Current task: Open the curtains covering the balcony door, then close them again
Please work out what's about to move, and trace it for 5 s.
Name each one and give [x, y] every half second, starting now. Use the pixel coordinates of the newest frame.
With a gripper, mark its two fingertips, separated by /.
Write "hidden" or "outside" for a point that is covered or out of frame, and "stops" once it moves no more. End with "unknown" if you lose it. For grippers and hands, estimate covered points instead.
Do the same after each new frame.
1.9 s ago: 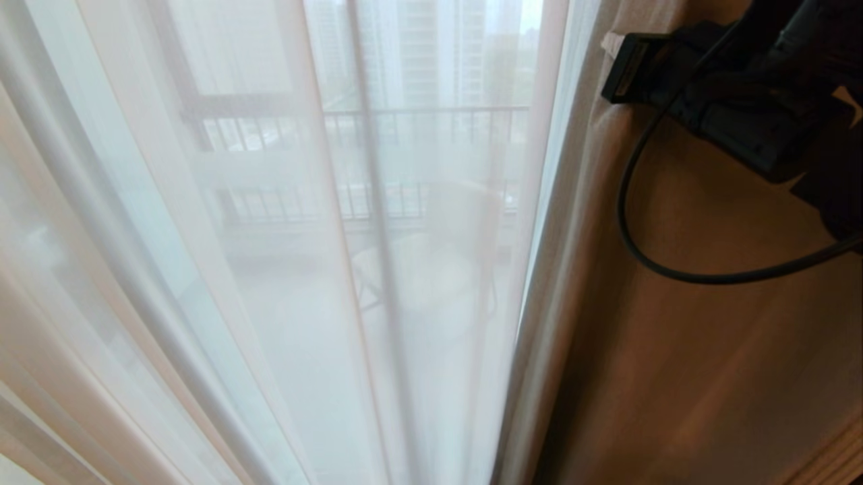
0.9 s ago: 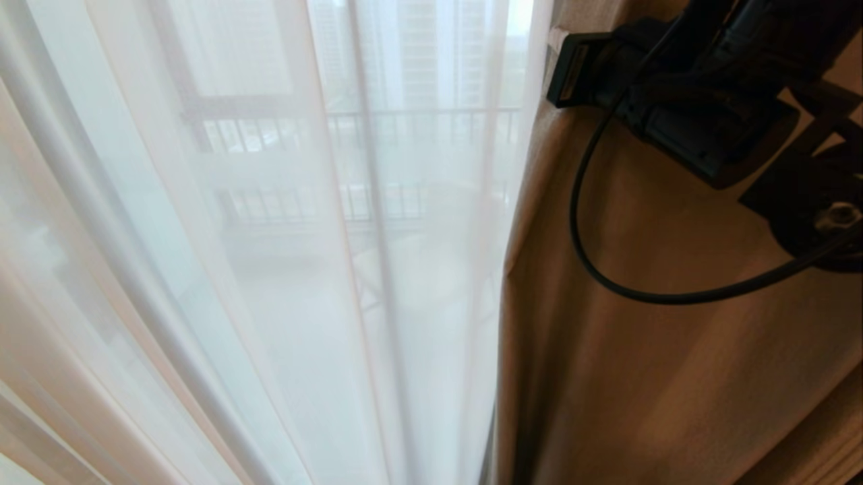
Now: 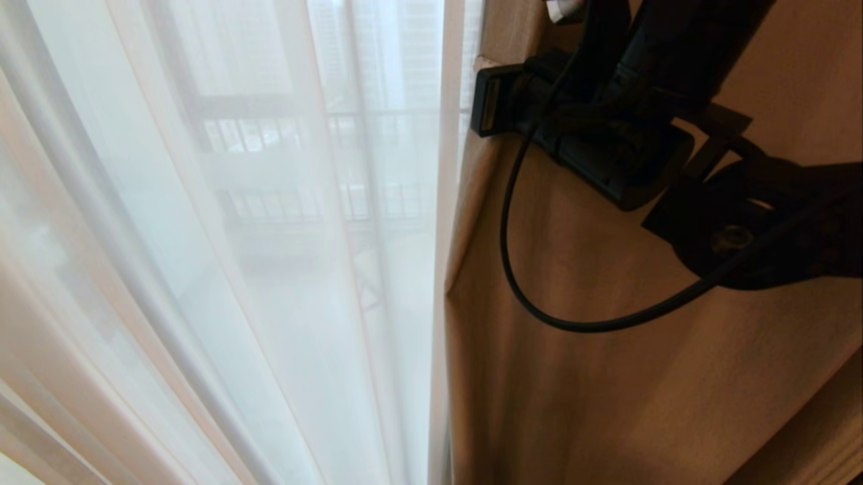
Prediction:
brown blackout curtain panel: [661, 248] [668, 249] [691, 253] [722, 259] [726, 261] [710, 254] [615, 229] [488, 230] [447, 235] [441, 238] [438, 239]
right gripper: [475, 61]/[488, 61] [491, 77]/[505, 77] [561, 80]/[575, 79] [652, 73]/[668, 72] [671, 68]/[698, 66] [666, 106]/[731, 96] [707, 183]/[786, 166] [764, 256]/[846, 233] outside outside outside

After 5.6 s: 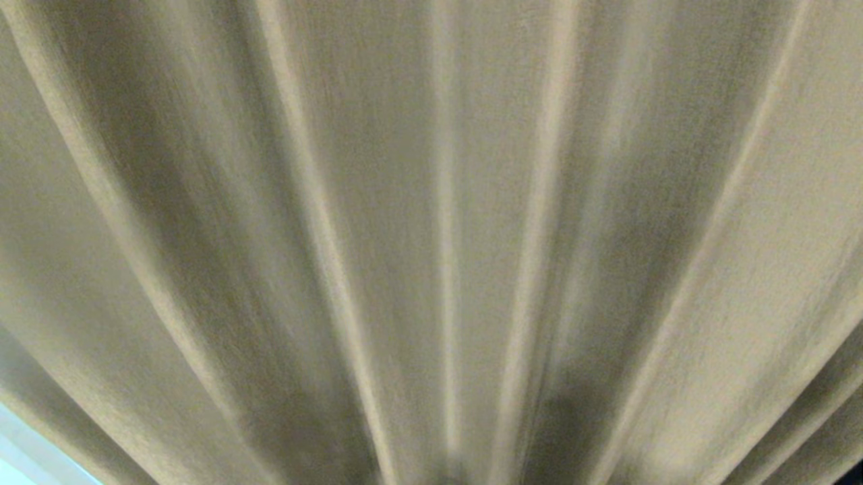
brown blackout curtain panel: hidden hidden hidden hidden hidden [4, 481] [3, 482] [6, 478] [16, 470] [28, 458] [44, 437]

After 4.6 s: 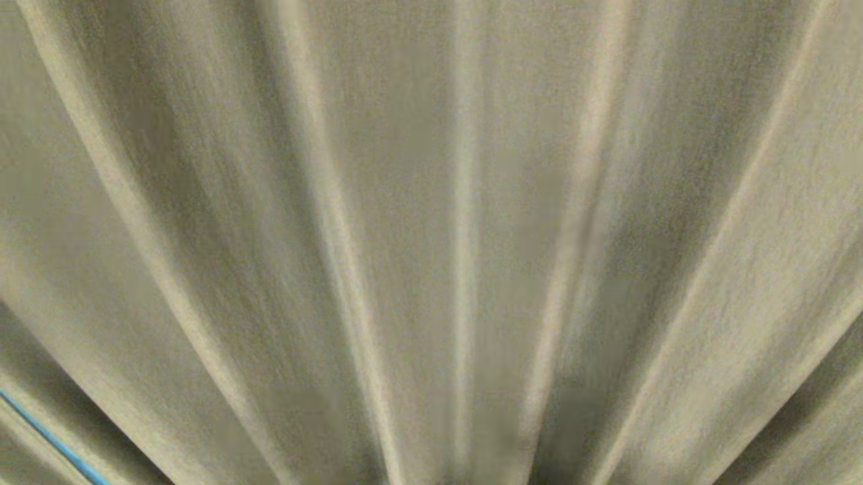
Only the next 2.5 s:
brown blackout curtain panel: [437, 240] [444, 236] [476, 234] [510, 231] [548, 230] [609, 236]
brown blackout curtain panel: [31, 455] [47, 433] [70, 381] [93, 327] [121, 277] [178, 256]

